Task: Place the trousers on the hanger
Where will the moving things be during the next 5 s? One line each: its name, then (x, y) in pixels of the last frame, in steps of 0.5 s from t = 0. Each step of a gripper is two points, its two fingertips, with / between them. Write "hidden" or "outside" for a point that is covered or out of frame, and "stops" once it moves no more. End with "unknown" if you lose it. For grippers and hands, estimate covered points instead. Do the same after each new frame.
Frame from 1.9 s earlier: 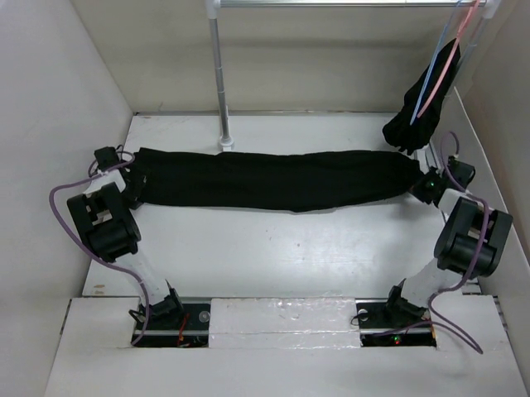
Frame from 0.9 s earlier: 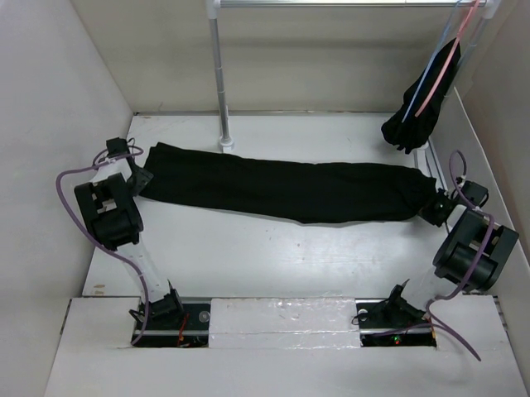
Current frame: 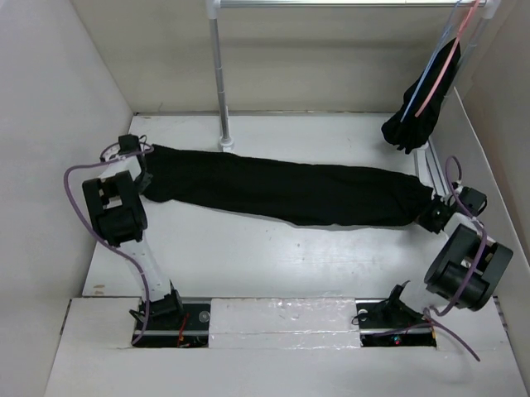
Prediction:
black trousers: (288, 189) (283, 211) (282, 218) (282, 218) (290, 217) (300, 214) (284, 219) (242, 218) (221, 219) stops
robot's left gripper: (141, 194)/(142, 193) (123, 233)/(124, 231) (131, 211)/(147, 191) (223, 199)/(245, 190) (264, 217)/(288, 216) (325, 235)/(349, 238) (252, 173)/(277, 163) (173, 127)/(196, 112) (147, 120)/(175, 103) (190, 193)/(207, 187) (186, 206)/(204, 200)
robot's right gripper: (412, 217)/(412, 217) (421, 233)/(421, 233) (416, 220)/(437, 237) (416, 217)/(430, 233) (433, 213)/(434, 213) (447, 169)/(448, 169) (357, 168)/(358, 168) (211, 156)/(212, 156) (174, 221)/(193, 213) (274, 199)/(274, 198) (297, 241)/(306, 234)

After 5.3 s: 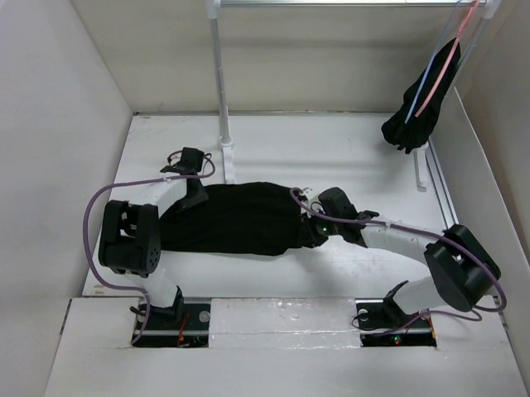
blue wire hanger: (431, 61) (431, 61) (431, 61) (431, 61) (431, 61) (431, 63) (428, 64) (435, 61) (413, 81) (370, 115) (354, 163)
robot's left gripper: (190, 206)/(199, 203) (187, 201)/(189, 200) (171, 179)/(189, 169) (276, 181)/(280, 180) (288, 196)/(290, 196) (286, 199)/(289, 199) (286, 198)/(289, 199) (289, 186)/(298, 186) (309, 145)/(325, 146) (343, 129)/(361, 130) (336, 140)/(354, 141)
robot's right gripper: (297, 243)/(299, 241) (301, 249)/(301, 249) (301, 233)/(313, 223) (405, 59)/(405, 59) (420, 62)/(436, 64) (417, 76)/(433, 78) (425, 79)/(425, 79) (440, 68)/(440, 68) (413, 103)/(413, 103) (378, 134)/(378, 134) (356, 168)/(356, 168)

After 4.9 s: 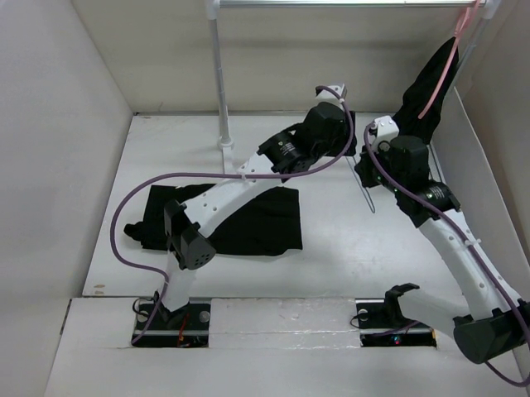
black trousers: (222, 220) (222, 220) (222, 220) (222, 220) (222, 220) (222, 220) (222, 220) (225, 220) (260, 218) (276, 218) (277, 218)
blue wire hanger: (354, 161) (354, 172) (354, 175) (329, 192) (310, 219) (304, 226) (304, 225) (302, 222) (286, 218) (271, 218) (273, 214)
robot's left gripper: (337, 140)/(356, 141) (331, 138)/(347, 137) (338, 141)/(343, 141) (328, 162)/(330, 162) (303, 195)/(305, 195) (294, 204)/(296, 204) (292, 203)/(294, 203) (287, 204)/(289, 203) (270, 201)/(272, 200) (259, 199)/(261, 198) (269, 191)/(271, 191)
robot's right gripper: (357, 165)/(357, 165) (357, 175)/(357, 175) (351, 178)/(351, 178) (347, 186)/(364, 180) (325, 218)/(325, 218) (297, 226)/(302, 223) (291, 227)/(300, 224) (298, 226)/(298, 226) (336, 211)/(336, 211) (350, 221)/(350, 221) (346, 224)/(346, 224)

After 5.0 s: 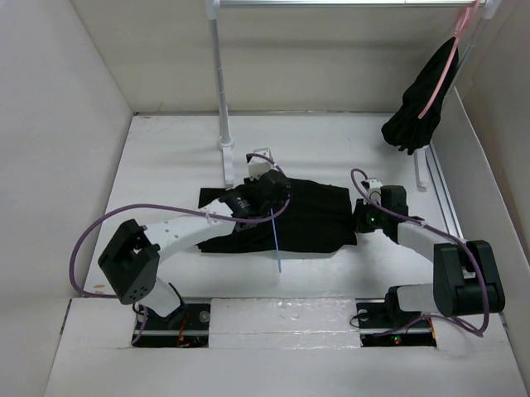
black trousers: (277, 218) (291, 176) (308, 171) (301, 176) (311, 167) (327, 126) (368, 107) (380, 107) (390, 110) stops
blue wire hanger: (273, 213) (290, 160) (302, 152) (304, 154) (305, 142) (341, 87) (381, 57) (401, 54) (412, 59) stops
robot's left gripper: (269, 191)/(271, 191) (285, 139)/(287, 138) (297, 131)/(300, 131) (299, 133)/(302, 133) (285, 123)/(310, 122) (236, 117)/(273, 112) (221, 163)/(255, 157) (215, 161)/(249, 155) (212, 165)/(246, 157) (218, 166)/(253, 159) (228, 158)/(263, 154)
robot's right gripper: (346, 224)/(346, 224) (342, 188)/(358, 182) (304, 165)/(318, 151) (286, 176)/(287, 175) (295, 160)/(295, 160) (324, 98)/(324, 98) (373, 60)/(373, 60) (385, 61)/(385, 61) (395, 68)/(395, 68) (408, 51)/(420, 63) (392, 103)/(414, 99)

